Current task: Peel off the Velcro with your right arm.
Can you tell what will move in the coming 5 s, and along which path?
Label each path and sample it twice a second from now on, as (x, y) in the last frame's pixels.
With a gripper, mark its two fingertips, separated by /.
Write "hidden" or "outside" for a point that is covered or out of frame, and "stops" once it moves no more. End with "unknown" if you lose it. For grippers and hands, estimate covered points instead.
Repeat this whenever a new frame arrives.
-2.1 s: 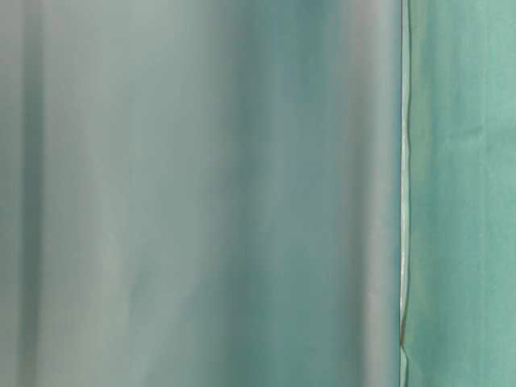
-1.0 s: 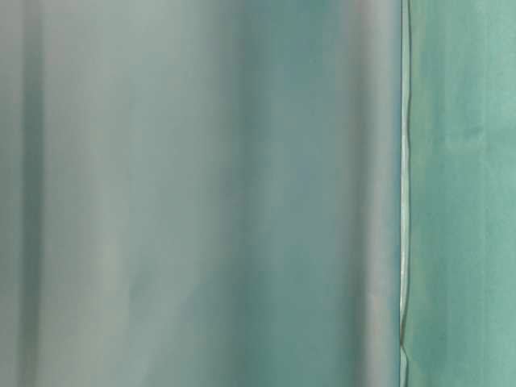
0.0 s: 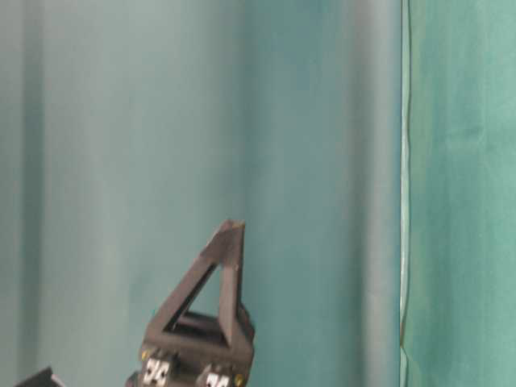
black Velcro strap: hidden hidden hidden hidden hidden hidden hidden hidden (471, 175) (362, 190) (282, 214)
left gripper: (234, 222)/(239, 223) (308, 205)/(307, 205) (384, 211)/(379, 208) (450, 214)/(444, 209) (514, 212)/(514, 208) (514, 215)/(514, 209) (514, 216)/(514, 210) (514, 203)/(514, 201) (478, 192)/(477, 192) (376, 203)/(373, 206) (292, 223)/(293, 227)

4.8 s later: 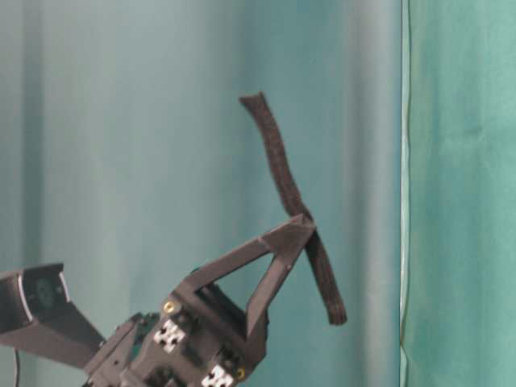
black Velcro strap: (295, 208) (263, 222) (245, 240) (249, 256) (246, 259) stops
left gripper: (309, 220)/(306, 223) (268, 227)/(273, 232) (243, 239)/(254, 245) (243, 254)/(256, 260) (241, 257)/(254, 263) stops
right gripper: outside outside (186, 66)/(243, 45) (187, 109)/(245, 96) (195, 136)/(254, 127) (195, 150)/(254, 145) (190, 157)/(250, 153) (195, 162)/(254, 159) (199, 166)/(256, 161) (203, 168)/(256, 162) (205, 169)/(248, 163)

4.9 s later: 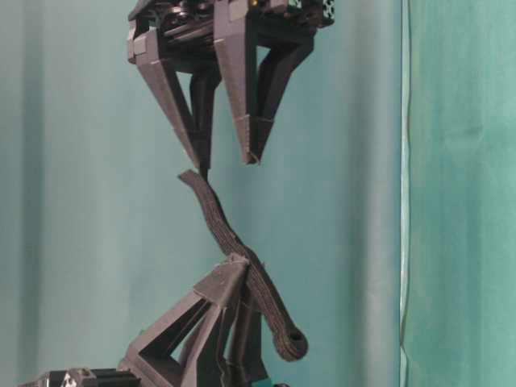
black Velcro strap: (245, 260) (245, 260) (247, 261) (248, 261) (250, 262) (251, 263) (252, 263) stops
right gripper: (204, 168)/(251, 163) (207, 169)/(236, 166) (201, 169)/(221, 168) (199, 169)/(214, 169) (198, 170)/(208, 170) (198, 170)/(205, 170) (203, 172)/(210, 172) (214, 176)/(221, 175) (227, 188)/(235, 187) (238, 209)/(245, 208) (254, 235)/(261, 234)

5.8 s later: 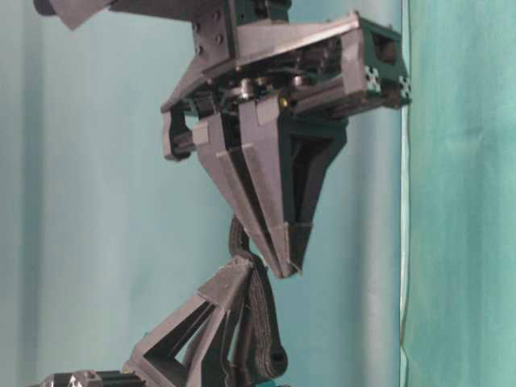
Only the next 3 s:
black Velcro strap: (255, 270) (258, 276) (263, 281) (264, 285) (266, 297) (269, 306) (277, 315)
left gripper: (244, 260)/(257, 266) (245, 262)/(259, 268) (250, 262)/(264, 268) (253, 259)/(267, 264) (252, 255)/(266, 261) (255, 260)/(269, 267) (250, 257)/(264, 264)
right gripper: (280, 277)/(288, 275) (295, 305)/(303, 302) (335, 314)/(344, 311) (349, 330)/(358, 327) (352, 377)/(362, 373) (362, 385)/(373, 385) (393, 385)/(407, 385)

